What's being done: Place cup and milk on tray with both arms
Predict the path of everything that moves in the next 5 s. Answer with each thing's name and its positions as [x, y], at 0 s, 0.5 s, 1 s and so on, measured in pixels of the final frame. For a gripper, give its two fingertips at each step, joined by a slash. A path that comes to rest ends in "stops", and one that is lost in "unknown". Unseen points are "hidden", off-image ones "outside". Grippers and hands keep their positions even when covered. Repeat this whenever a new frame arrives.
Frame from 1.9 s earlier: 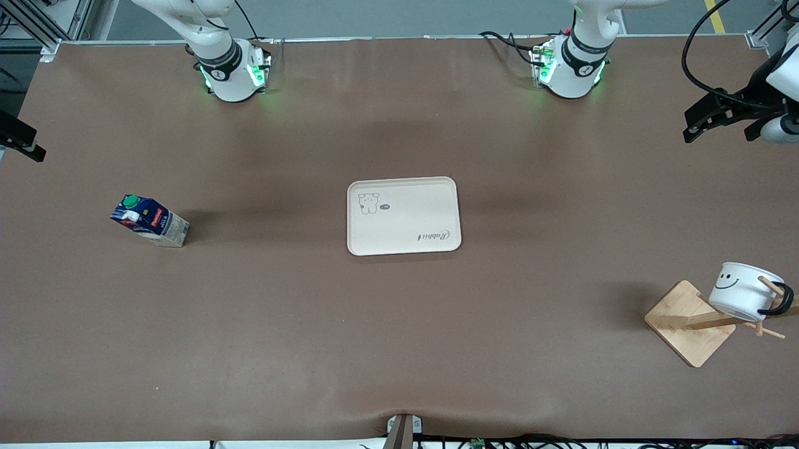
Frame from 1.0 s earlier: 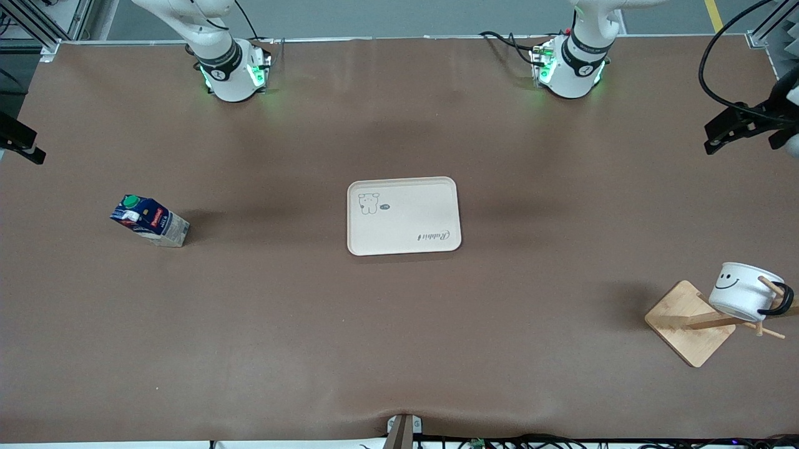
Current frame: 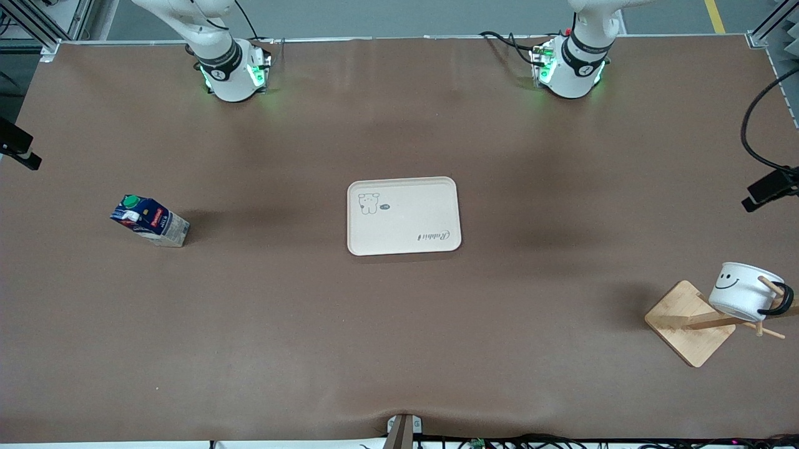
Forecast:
blue and white milk carton: [151, 221] [151, 221] [151, 221] [151, 221] [151, 221] [151, 221] [151, 221] [151, 221] [152, 218] [156, 207] [159, 199]
white smiley mug: [747, 291] [747, 291] [747, 291] [747, 292] [749, 292] [746, 288] [723, 269] [669, 248] [570, 234] [486, 218] [460, 214]
robot's left gripper: [747, 207]/[796, 198] [736, 244]/[772, 233] [728, 264]/[762, 257] [725, 285]/[754, 279] [725, 290]/[734, 289] [725, 292]/[727, 292] [699, 266]/[701, 266] [653, 246]/[655, 246] [551, 232]/[553, 231] [460, 210]/[462, 210] [413, 202]/[415, 201]
robot's right gripper: outside/[37, 166] outside/[37, 166] outside/[36, 166] outside/[37, 167] [14, 193]/[60, 196] [22, 201]/[70, 202] [49, 210]/[89, 214] [85, 207]/[118, 214] [115, 216]/[141, 220] [111, 202]/[130, 204] [97, 192]/[115, 194]

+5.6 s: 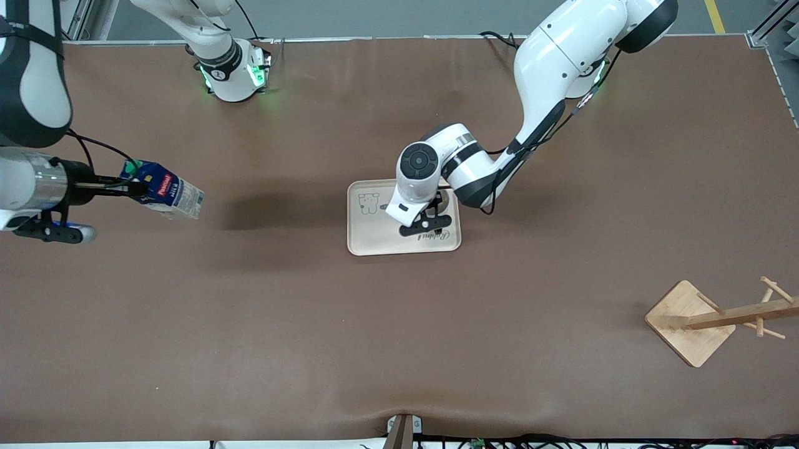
blue and white milk carton: [164, 190] [216, 185] [293, 189] [355, 191] [375, 198] stops
robot's left gripper: [414, 209]/[416, 209] [407, 214]/[420, 211] [395, 227]/[427, 218] [469, 250]/[506, 235] [588, 250]/[633, 236] [653, 232]/[704, 219] [684, 190]/[739, 183] [676, 153]/[730, 148] [684, 143]/[738, 137] [680, 140]/[734, 136] [688, 138]/[743, 133]
robot's right gripper: [126, 186]/[146, 188] [173, 179]/[193, 181] [263, 188]/[282, 191] [338, 185]/[355, 190] [360, 193]/[377, 198] [351, 195]/[382, 205] [299, 191]/[336, 207] [208, 200]/[239, 225] [73, 200]/[116, 216] [38, 189]/[86, 192] [2, 164]/[55, 168]

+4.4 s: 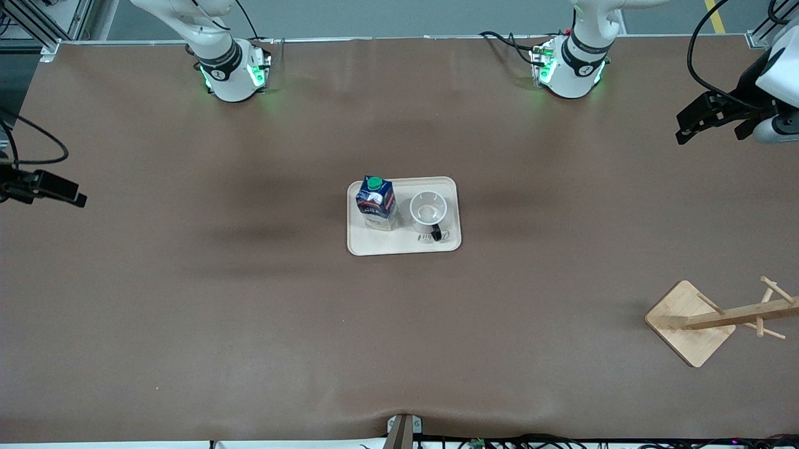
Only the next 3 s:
robot's right gripper: [35, 198]/[83, 202] [12, 169]/[64, 173] outside/[51, 166] stops

